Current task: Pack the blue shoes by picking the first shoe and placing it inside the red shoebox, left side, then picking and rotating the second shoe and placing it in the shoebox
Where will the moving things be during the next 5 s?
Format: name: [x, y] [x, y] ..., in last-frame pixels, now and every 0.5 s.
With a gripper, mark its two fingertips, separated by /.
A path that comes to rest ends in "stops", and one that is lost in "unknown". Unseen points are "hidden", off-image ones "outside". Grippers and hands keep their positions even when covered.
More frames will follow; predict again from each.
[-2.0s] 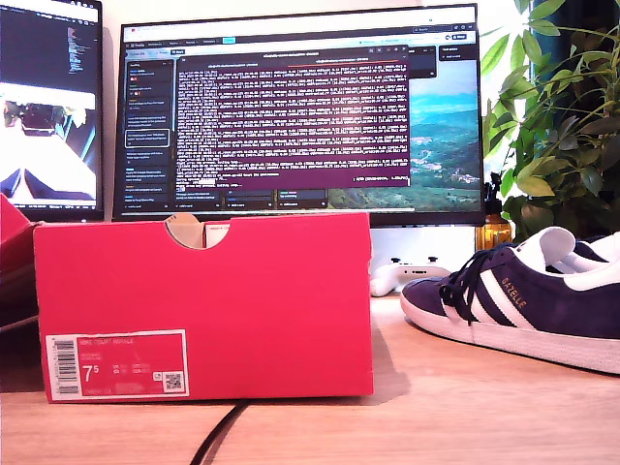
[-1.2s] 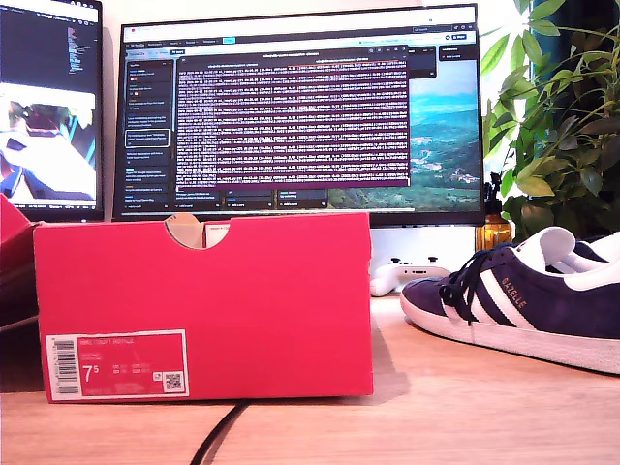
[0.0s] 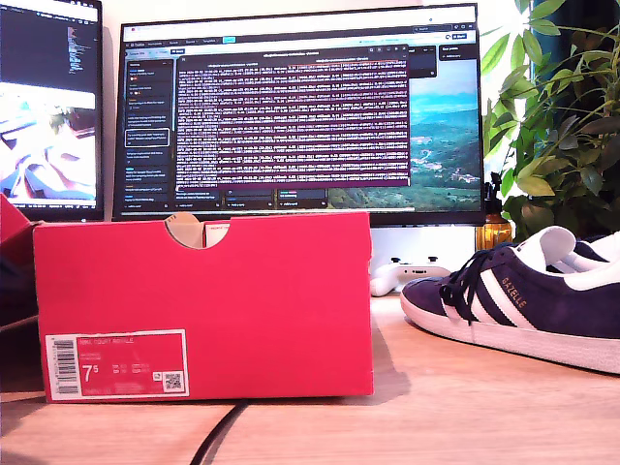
navy sneaker with white stripes: [528, 304] [528, 304] [528, 304] [529, 304] [532, 304] [501, 233] [411, 145] [288, 103] [227, 182] [211, 264] [205, 293]
left gripper: [35, 289]/[35, 298] [52, 294]/[52, 301] [52, 296]/[52, 304] [52, 306]/[52, 315] [52, 321]/[52, 329] [52, 305]/[52, 314] [52, 297]/[52, 306] [52, 299]/[52, 307] [52, 301]/[52, 309] [51, 304]/[51, 312] [48, 307]/[48, 316]
right gripper: outside [576, 167]/[608, 165] [553, 262]/[592, 263] [548, 297]/[582, 291] [536, 317]/[561, 305] [467, 247]/[489, 239] [367, 141]/[384, 141] [246, 75]/[261, 81] [181, 153]/[196, 159] [161, 243]/[177, 248] [165, 227]/[193, 237]

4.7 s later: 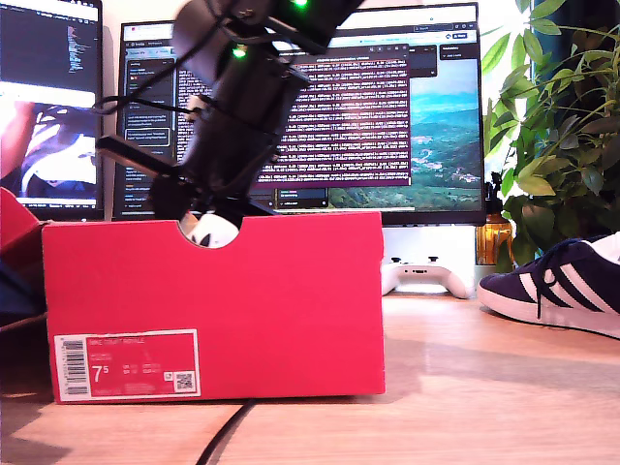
navy sneaker with white stripes: [208, 286] [203, 297] [199, 305] stops
navy sneaker with white stripes: [567, 288] [567, 288] [567, 288] [567, 288] [567, 288] [567, 288] [567, 288] [567, 288] [561, 272] [547, 233] [534, 195]
left gripper: [50, 305]/[50, 314] [46, 309]/[46, 318] [43, 312]/[43, 321] [44, 318]/[44, 326] [46, 322]/[46, 330] stops
right gripper: [157, 267]/[174, 273] [170, 200]/[205, 213] [180, 151]/[227, 170] [346, 159]/[399, 161] [481, 177]/[539, 168] [549, 202]/[592, 193] [603, 200]/[618, 189] outside outside outside [596, 143]/[608, 138]

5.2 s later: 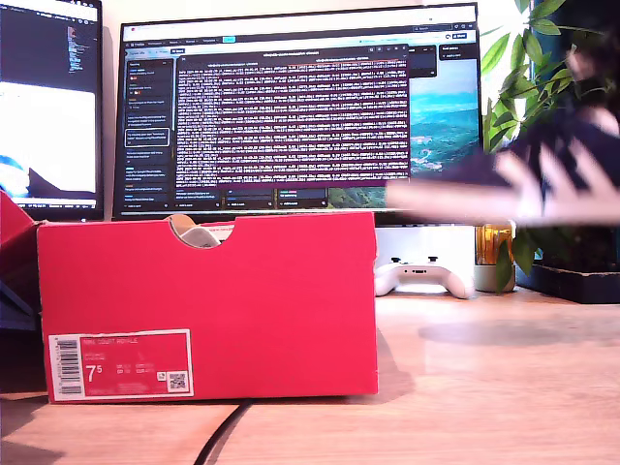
navy sneaker with white stripes: [528, 179] [445, 171] [361, 162] [294, 163] [312, 244] [316, 264] [312, 281] hidden hidden hidden hidden
left gripper: [46, 323]/[46, 331] [46, 323]/[46, 331] [46, 323]/[46, 331] [46, 323]/[46, 331] [46, 323]/[46, 331] [35, 323]/[35, 331] [34, 323]/[34, 331] [34, 323]/[34, 331] [34, 323]/[34, 331] [34, 323]/[34, 331] [35, 331]/[35, 340]
right gripper: [596, 143]/[608, 138] [500, 128]/[510, 123] [403, 114]/[413, 108] [320, 114]/[327, 108] [310, 201]/[318, 196] [305, 221]/[313, 215] [298, 235]/[307, 228] [301, 212]/[309, 206] [306, 175]/[311, 171] [312, 154]/[316, 153] [318, 152]/[323, 152]

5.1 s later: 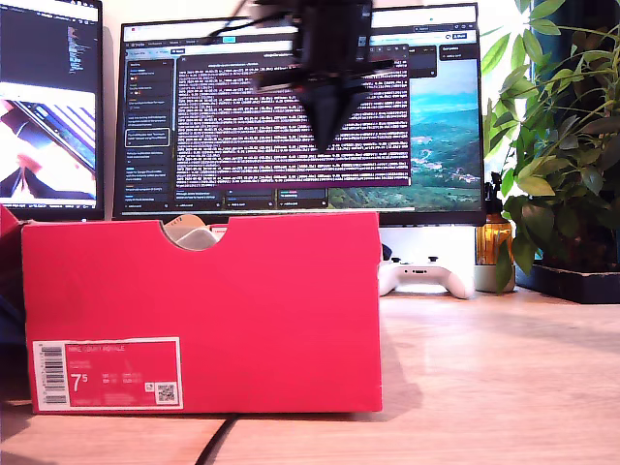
left gripper: [36, 333]/[36, 342] [12, 314]/[12, 321] outside outside outside outside outside outside outside outside outside
right gripper: [320, 153]/[325, 153] [363, 133]/[368, 133] [372, 138]/[377, 138] [439, 92]/[443, 92] [510, 71]/[515, 71] [559, 91]/[564, 91] [572, 114]/[576, 114] [587, 109]/[592, 109] outside outside outside

